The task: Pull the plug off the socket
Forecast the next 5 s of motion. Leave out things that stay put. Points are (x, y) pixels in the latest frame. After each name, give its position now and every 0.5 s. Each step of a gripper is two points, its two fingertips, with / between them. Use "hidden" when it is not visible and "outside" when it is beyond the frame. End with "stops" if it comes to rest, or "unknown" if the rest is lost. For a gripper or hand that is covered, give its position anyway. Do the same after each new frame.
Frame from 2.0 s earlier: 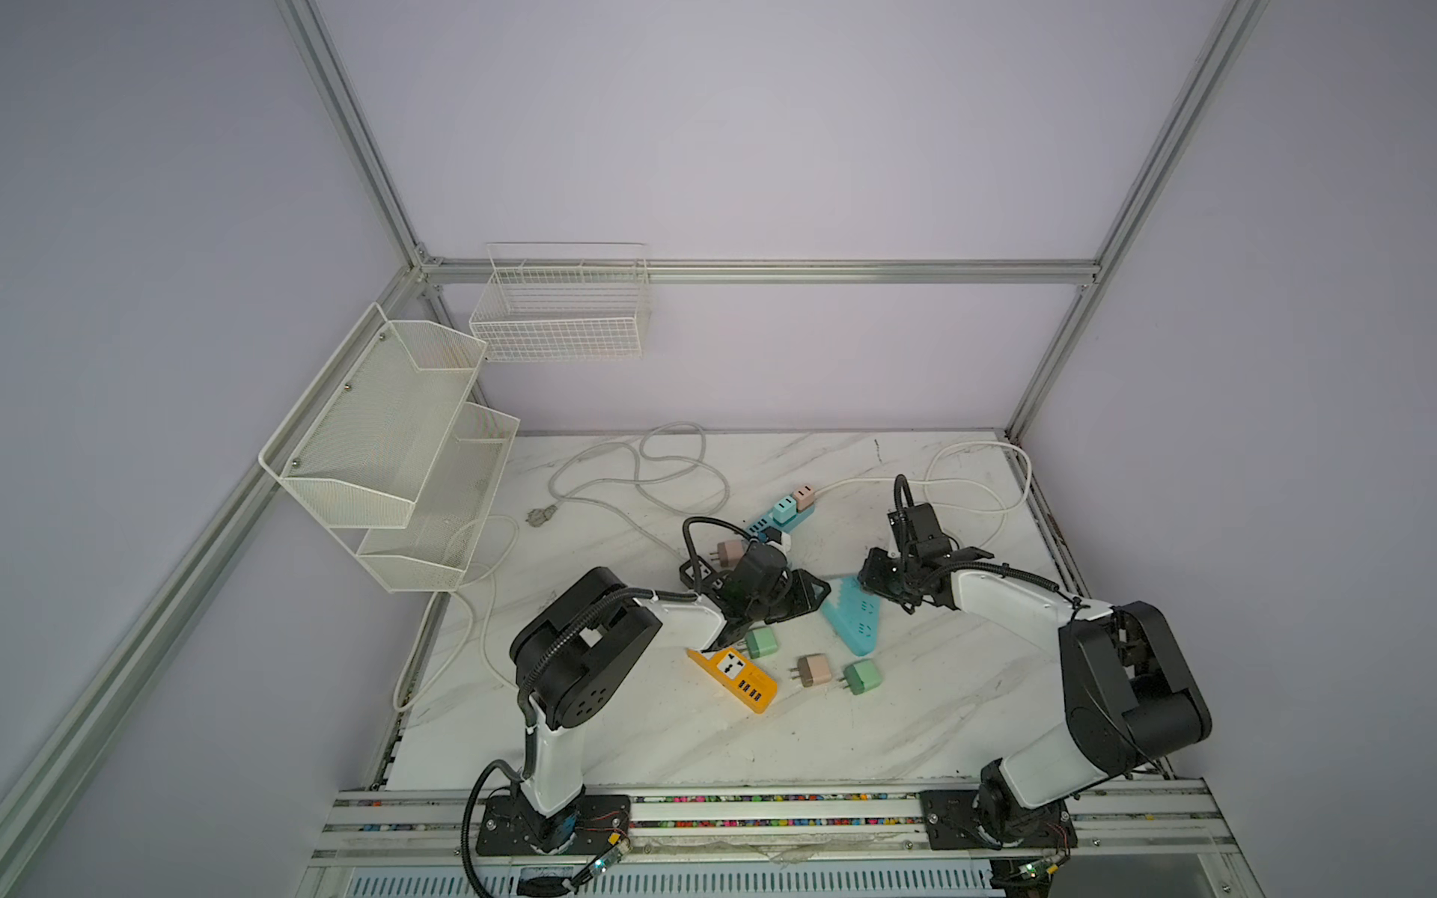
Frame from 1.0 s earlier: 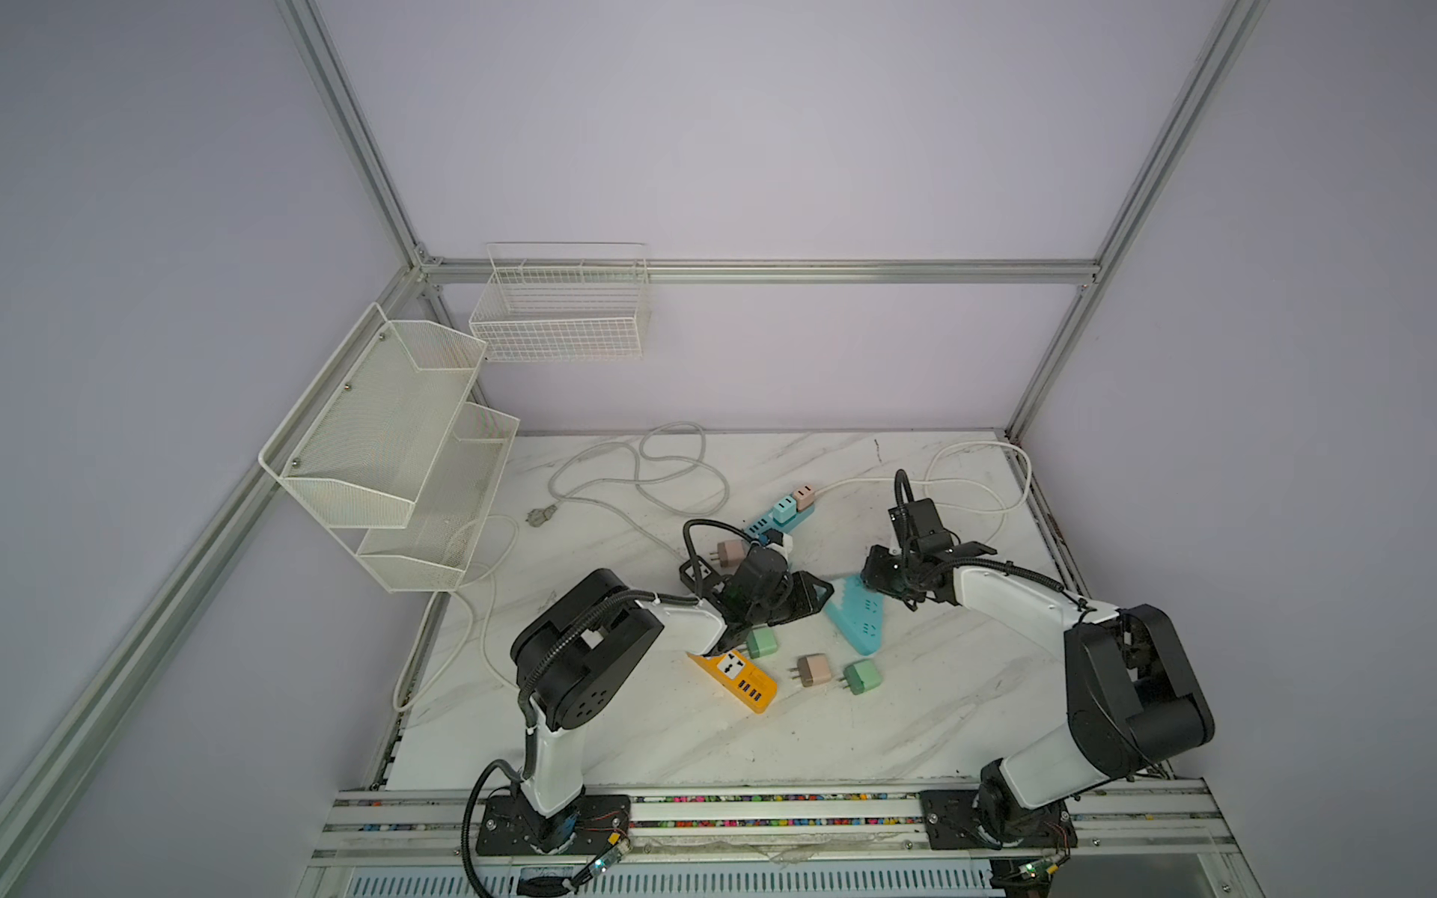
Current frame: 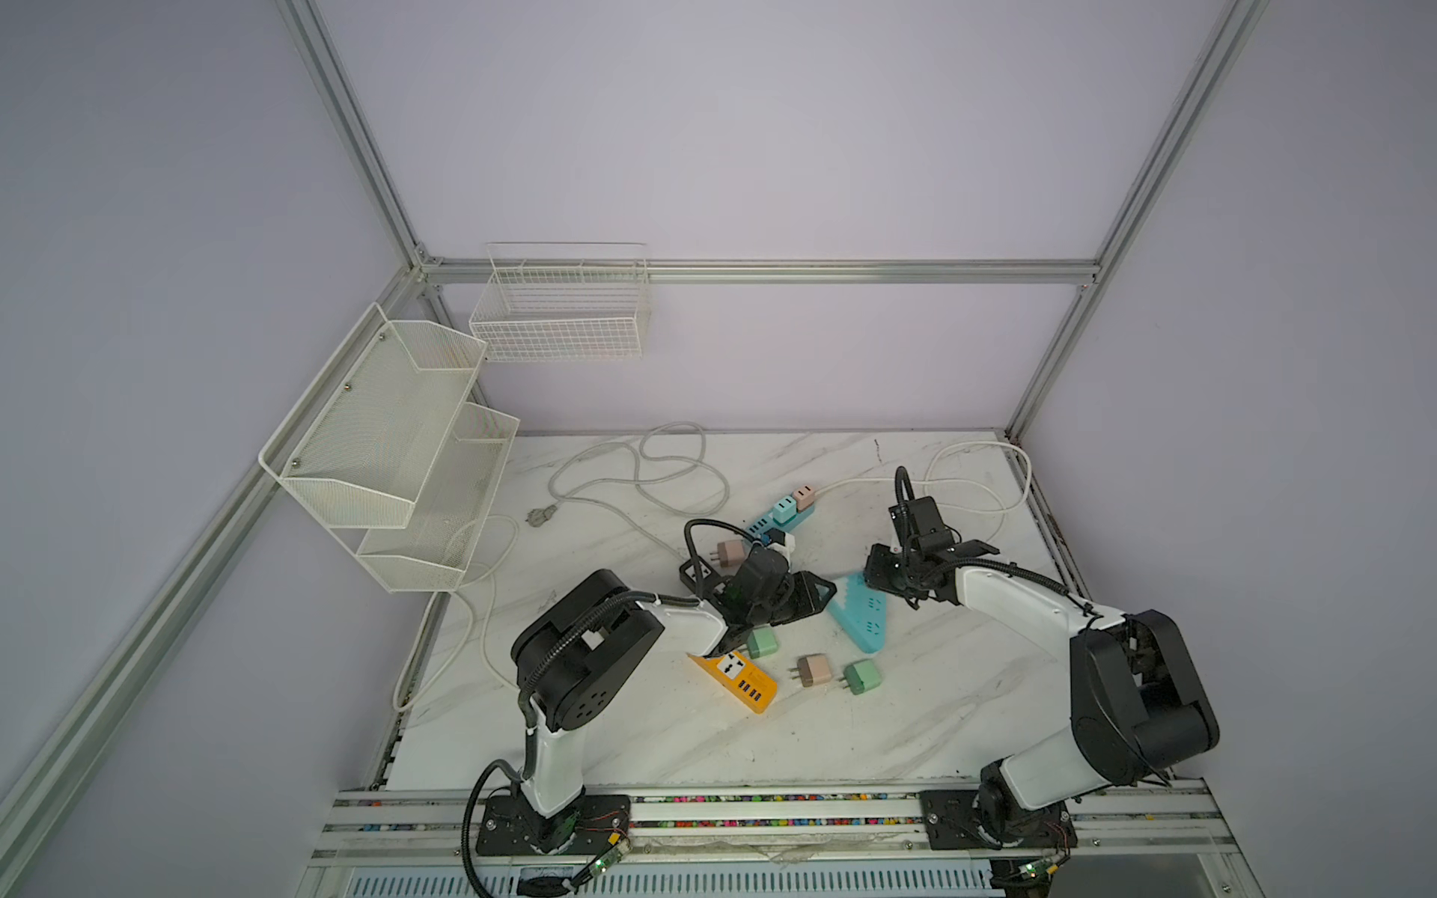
robot's left gripper: (821, 594)/(832, 590) (821, 594)/(832, 590) (821, 594)/(833, 590) (821, 595)/(832, 591) (817, 595)/(828, 590) (817, 596)/(828, 591) (816, 596)/(827, 591) (807, 601)/(822, 596) (801, 603)/(822, 596) (790, 606)/(815, 599) (784, 593)/(811, 589)
robot's right gripper: (864, 572)/(878, 577) (865, 572)/(879, 577) (868, 571)/(882, 577) (869, 571)/(883, 576) (856, 561)/(870, 566) (884, 562)/(897, 569) (891, 599)/(903, 608) (896, 605)/(908, 615) (897, 608)/(908, 618) (896, 610)/(909, 622) (895, 606)/(919, 630)

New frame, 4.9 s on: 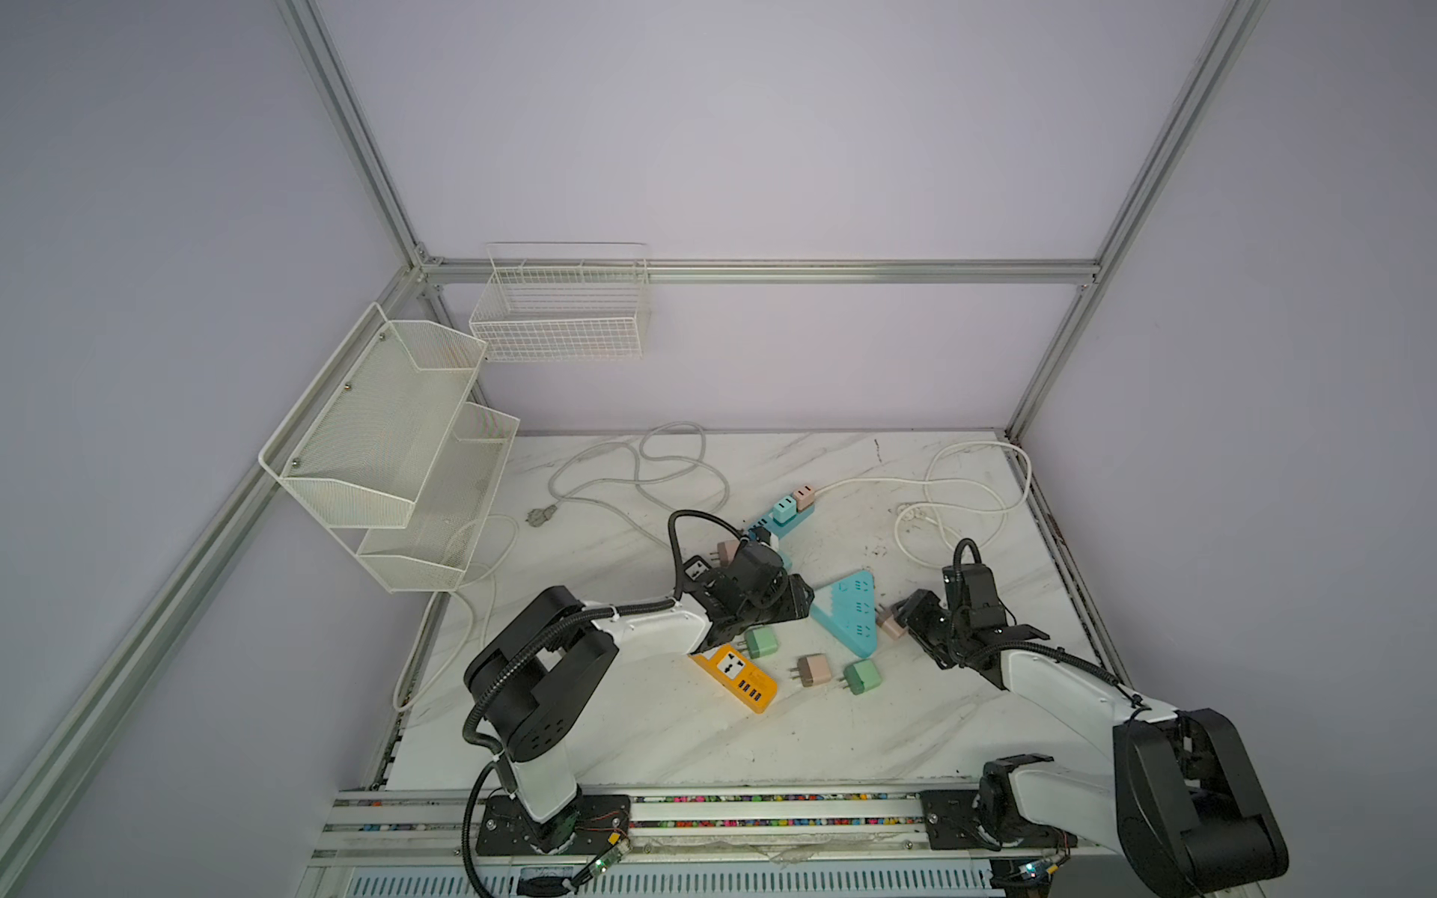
blue power strip: (779, 523) (779, 523) (779, 523) (779, 523) (779, 523) (784, 526) (800, 531) (815, 537) stops
teal plug: (784, 510) (784, 510) (784, 510) (784, 510) (784, 510) (788, 510) (805, 515) (820, 521) (820, 521) (820, 521) hidden
teal plug: (775, 563) (775, 563) (775, 563) (775, 563) (775, 563) (775, 564) (780, 571) (793, 588) stops
robot's left gripper: (785, 598)/(812, 594) (767, 561)/(798, 557) (741, 520)/(776, 513) (736, 510)/(761, 503) (746, 517)/(763, 511) (754, 524)/(769, 518) (776, 543)/(791, 537) (796, 558)/(811, 552) stops
robot's right gripper: (894, 608)/(914, 628) (896, 565)/(930, 593) (841, 552)/(885, 570) (840, 550)/(884, 567) (840, 550)/(884, 566) (840, 550)/(884, 566) (840, 550)/(884, 566) (842, 536)/(888, 552) (833, 522)/(880, 534) (817, 516)/(855, 522) (812, 517)/(841, 521)

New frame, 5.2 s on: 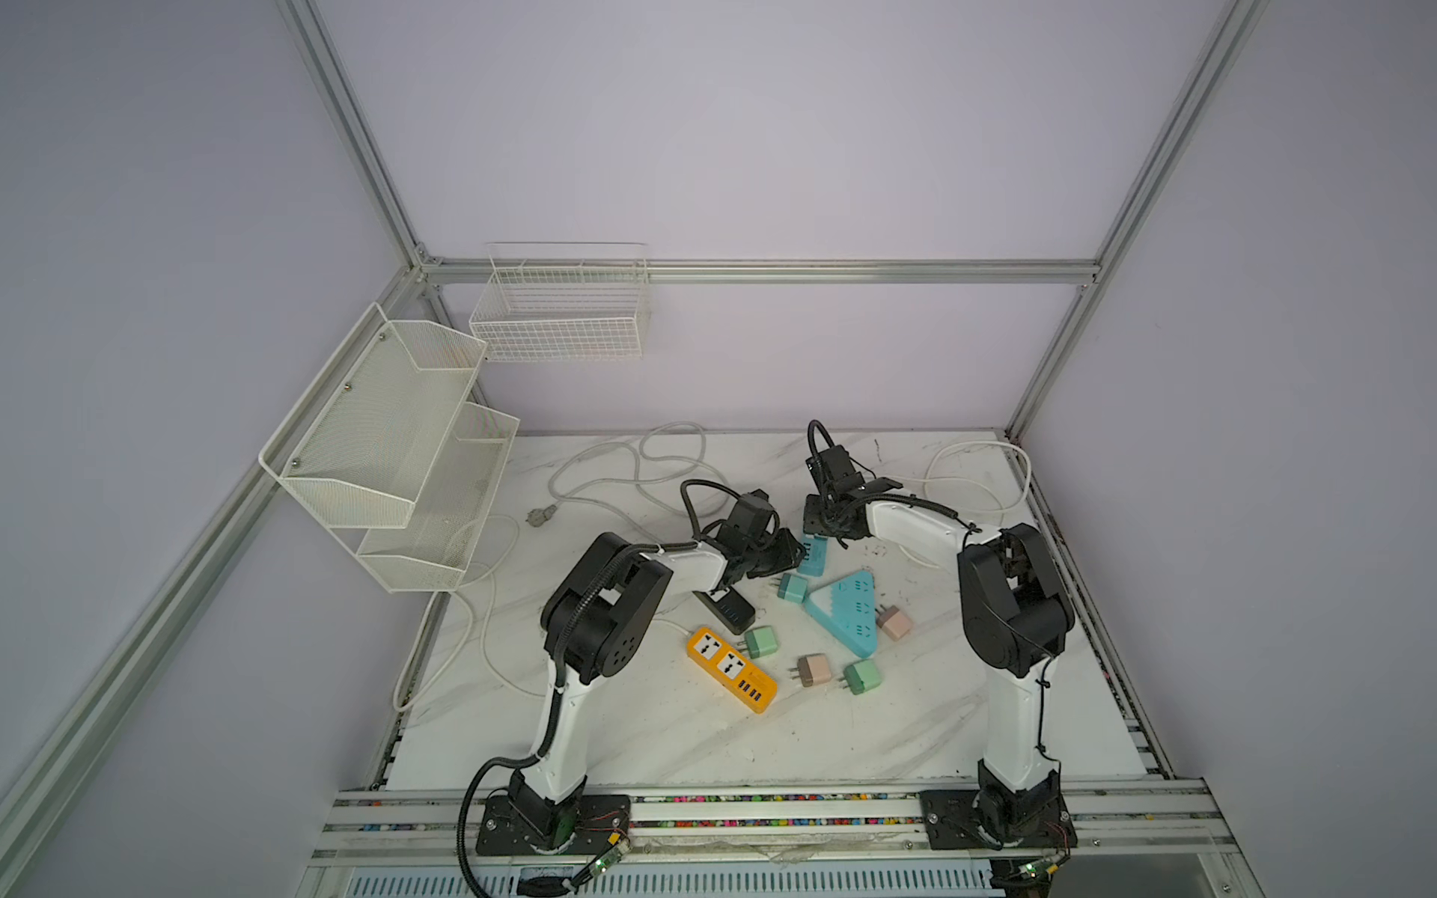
robot's right gripper: (808, 518)/(835, 522) (810, 525)/(828, 526) (812, 524)/(827, 526) (812, 524)/(827, 526) (813, 522)/(828, 524) (812, 519)/(826, 520) (846, 492)/(860, 496) (856, 525)/(868, 531) (850, 533)/(860, 540) (853, 540)/(864, 547) (856, 544)/(878, 557)

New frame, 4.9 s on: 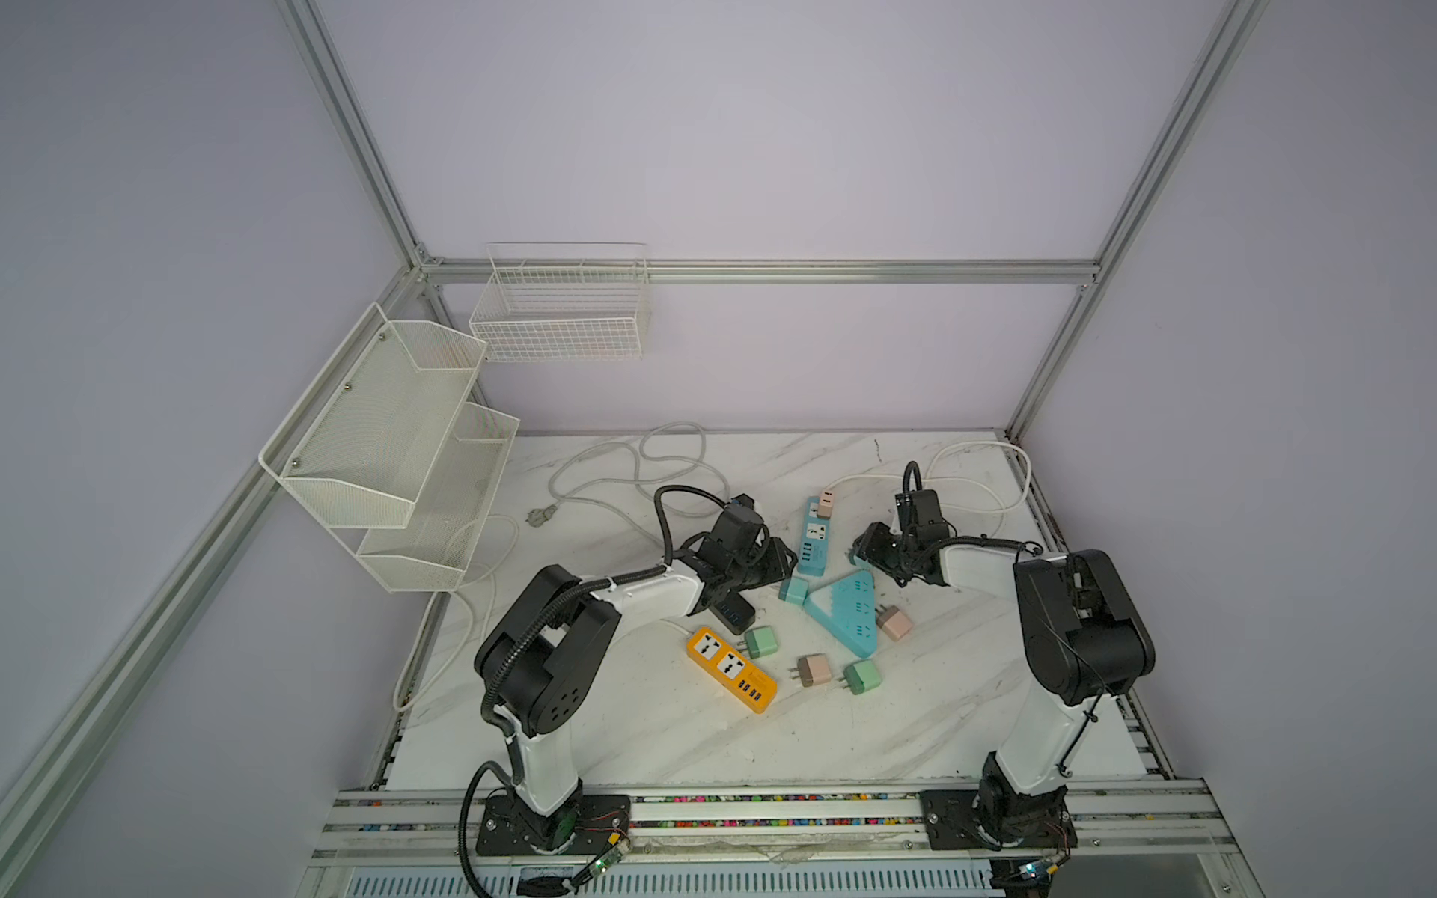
robot's right gripper: (855, 543)/(874, 555) (865, 530)/(900, 547) (837, 488)/(877, 500) (813, 496)/(846, 502) (808, 499)/(833, 502) (812, 506)/(831, 509) (815, 506)/(829, 508) (814, 505)/(828, 507) (815, 498)/(830, 501) (848, 473)/(862, 479) (881, 519)/(893, 526)

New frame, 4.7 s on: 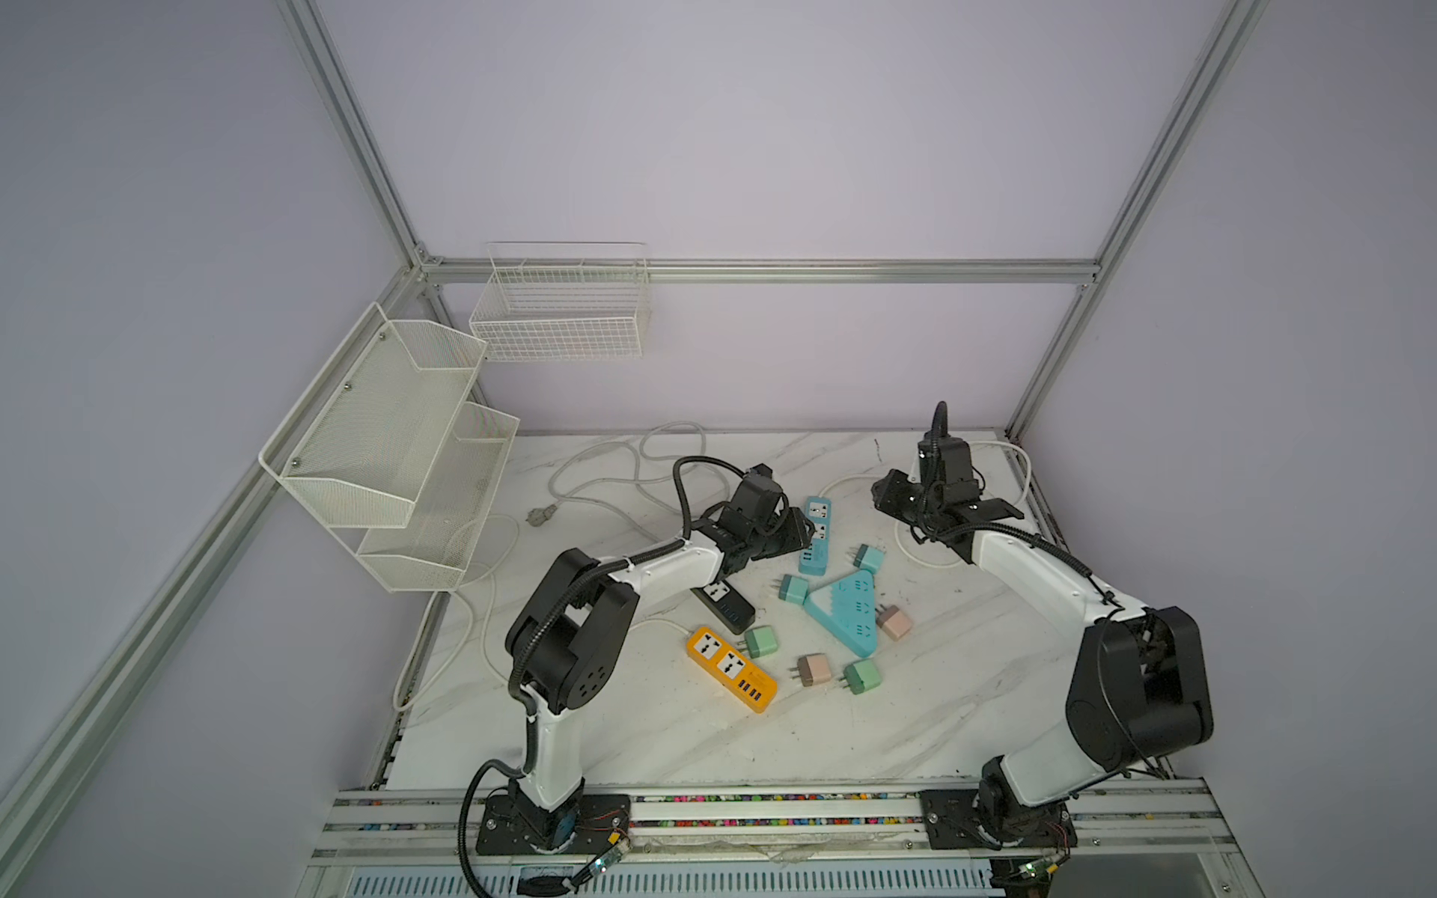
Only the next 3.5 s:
robot's left gripper: (796, 535)/(815, 529) (793, 558)/(816, 553) (804, 572)/(830, 569) (805, 574)/(832, 570) (799, 573)/(830, 569) (712, 539)/(753, 530) (508, 560)/(565, 538) (543, 557)/(599, 550)
robot's right gripper: (871, 487)/(884, 494) (890, 542)/(902, 550) (893, 571)/(904, 579) (889, 579)/(900, 589) (890, 573)/(916, 593) (920, 528)/(965, 555) (955, 509)/(1006, 533) (924, 513)/(975, 523)

